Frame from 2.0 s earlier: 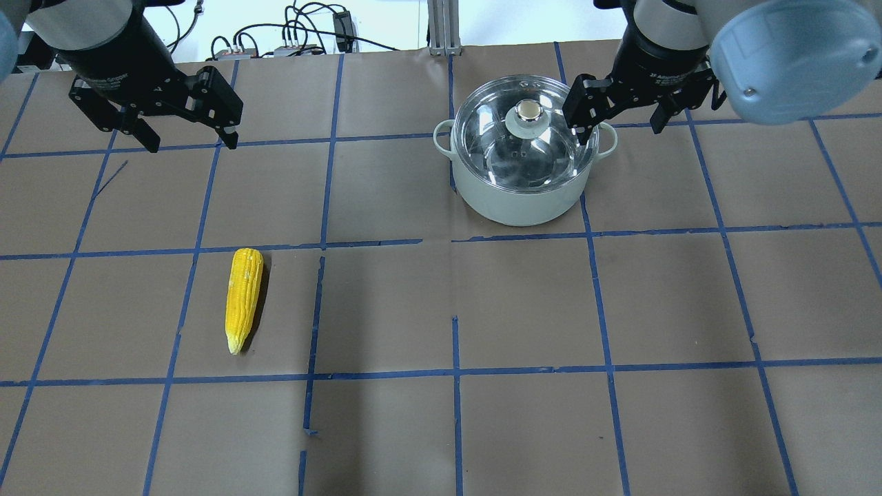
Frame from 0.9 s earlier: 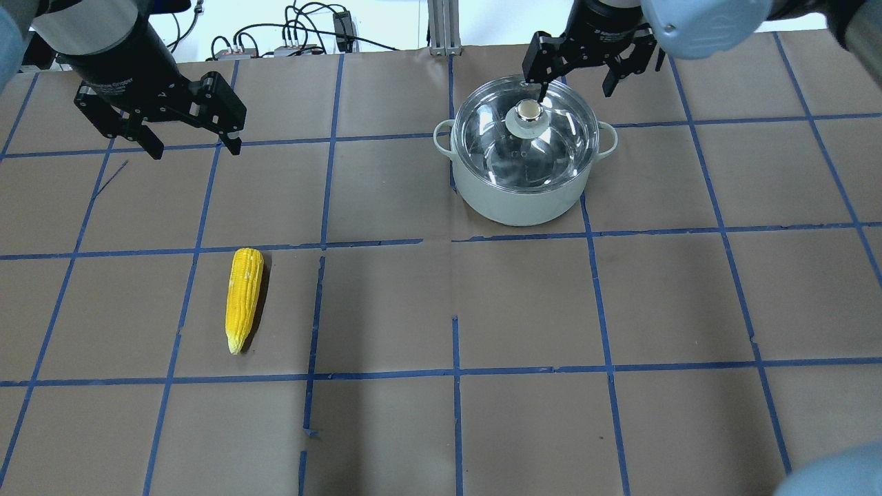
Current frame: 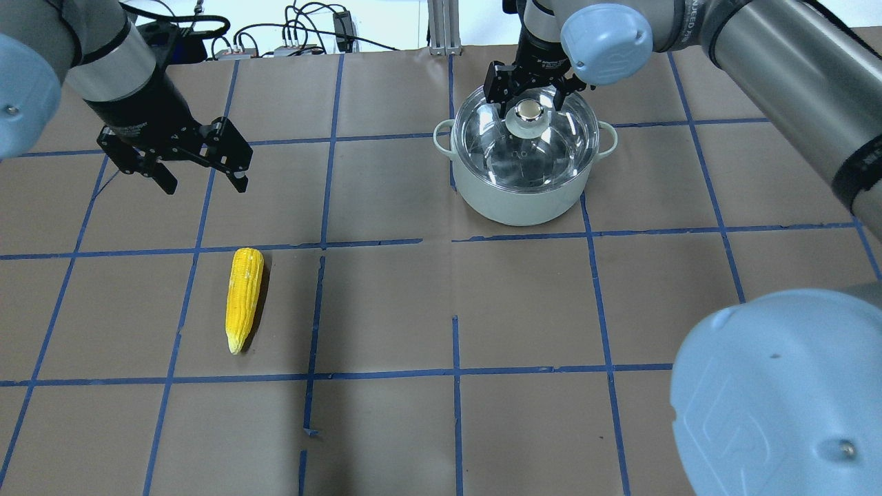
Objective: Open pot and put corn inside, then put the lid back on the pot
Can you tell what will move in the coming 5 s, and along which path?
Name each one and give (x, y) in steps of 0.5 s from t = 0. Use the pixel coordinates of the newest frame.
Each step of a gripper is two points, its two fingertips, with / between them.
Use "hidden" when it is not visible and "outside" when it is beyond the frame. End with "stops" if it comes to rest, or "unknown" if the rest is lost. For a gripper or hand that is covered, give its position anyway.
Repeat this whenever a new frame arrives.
yellow corn cob: (244, 299) (244, 299) (244, 299) (244, 299) (243, 300) (254, 259) (302, 207) (389, 148) (461, 122) (502, 122) (510, 125)
glass pot lid with knob: (525, 134) (526, 135) (529, 132) (550, 112) (623, 122) (672, 140) (693, 147) (693, 147) (692, 147) (683, 142) (669, 141)
robot's left gripper: (178, 189)/(243, 187) (180, 229)/(237, 227) (192, 259)/(242, 254) (216, 282)/(261, 279) (229, 284)/(263, 283) (238, 255)/(259, 255) (296, 182)/(319, 182) (392, 121)/(408, 119) (478, 99)/(493, 96) (497, 102)/(511, 99) (479, 103)/(522, 95)
robot's right gripper: (503, 113)/(555, 106) (513, 116)/(551, 111) (519, 114)/(548, 110) (539, 89)/(571, 85) (610, 92)/(646, 89) (677, 122)/(712, 120) (684, 122)/(720, 121) (684, 122)/(720, 120) (684, 121)/(719, 120) (679, 116)/(715, 115) (654, 117)/(688, 116)

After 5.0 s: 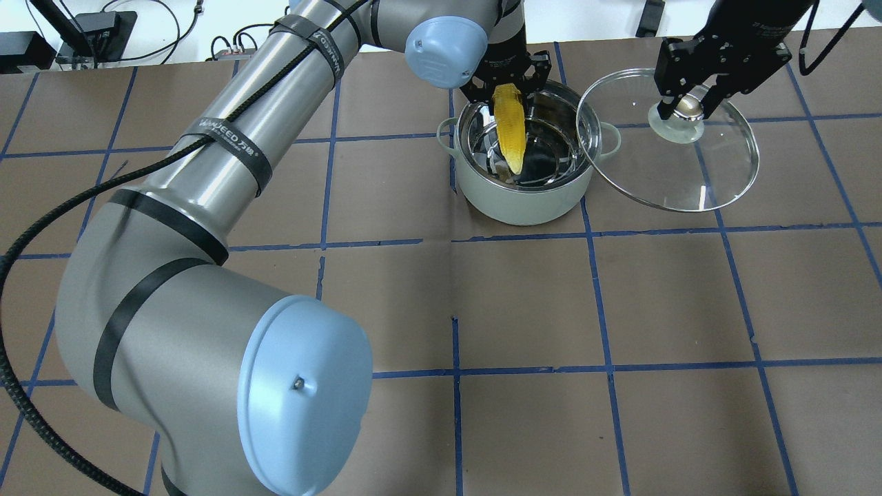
yellow corn cob: (510, 125) (530, 143) stops
glass pot lid with knob: (668, 141) (648, 141) (594, 134) (559, 130) (541, 132) (537, 132) (532, 134) stops
robot's left gripper: (478, 103)/(522, 95) (426, 76)/(479, 68) (298, 93)/(358, 92) (195, 164)/(265, 163) (182, 179)/(253, 177) (172, 179)/(244, 178) (173, 173)/(245, 172) (177, 171)/(247, 170) stops
robot's right gripper: (654, 117)/(688, 116) (644, 118)/(677, 117) (586, 112)/(617, 110) (549, 109)/(578, 104) (530, 114)/(559, 108) (527, 116)/(555, 110) (523, 114)/(551, 108) (521, 115)/(549, 109) (521, 115)/(548, 109) (519, 113)/(546, 107) (516, 108)/(547, 101)

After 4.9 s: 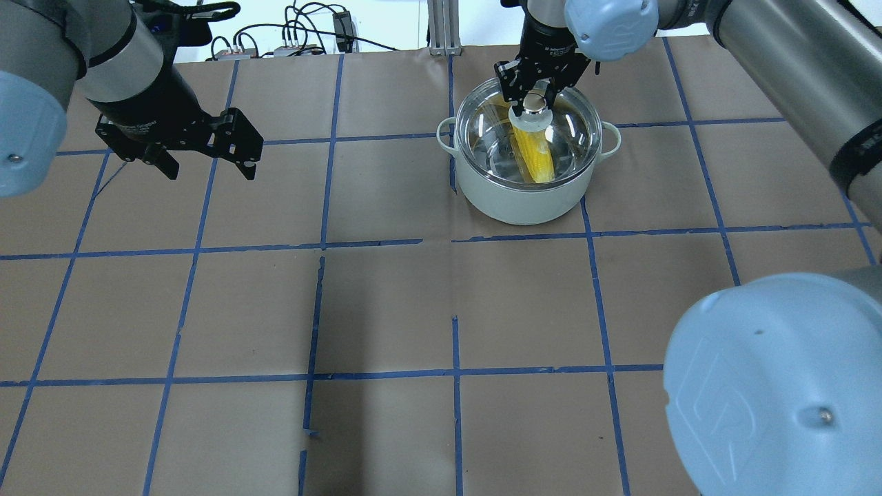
robot's right gripper: (518, 111)/(546, 105) (503, 102)/(554, 92) (498, 94)/(553, 84) (514, 101)/(575, 90) (528, 120)/(590, 109) (555, 143)/(619, 133) (561, 145)/(626, 136) (560, 140)/(624, 132) (560, 139)/(624, 131) (559, 137)/(623, 128) (567, 144)/(633, 135)

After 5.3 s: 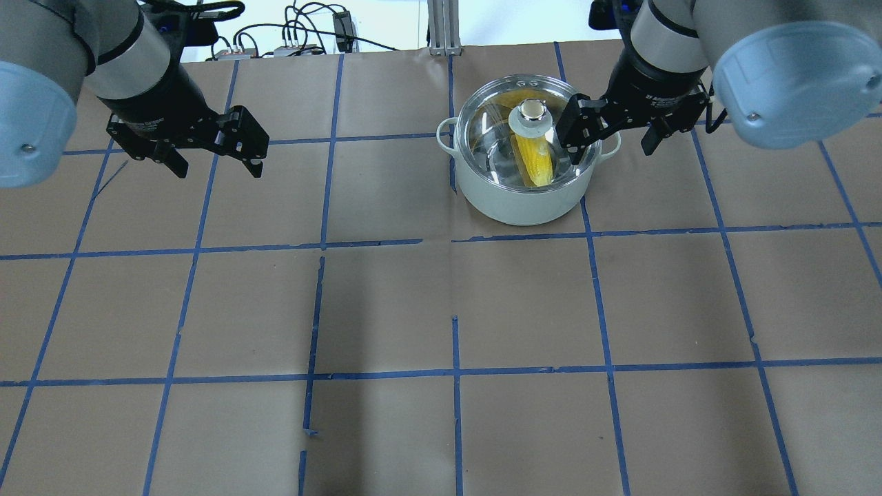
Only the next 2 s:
robot's right gripper: (575, 158)/(641, 150) (582, 171)/(648, 163) (586, 179)/(653, 170) stops

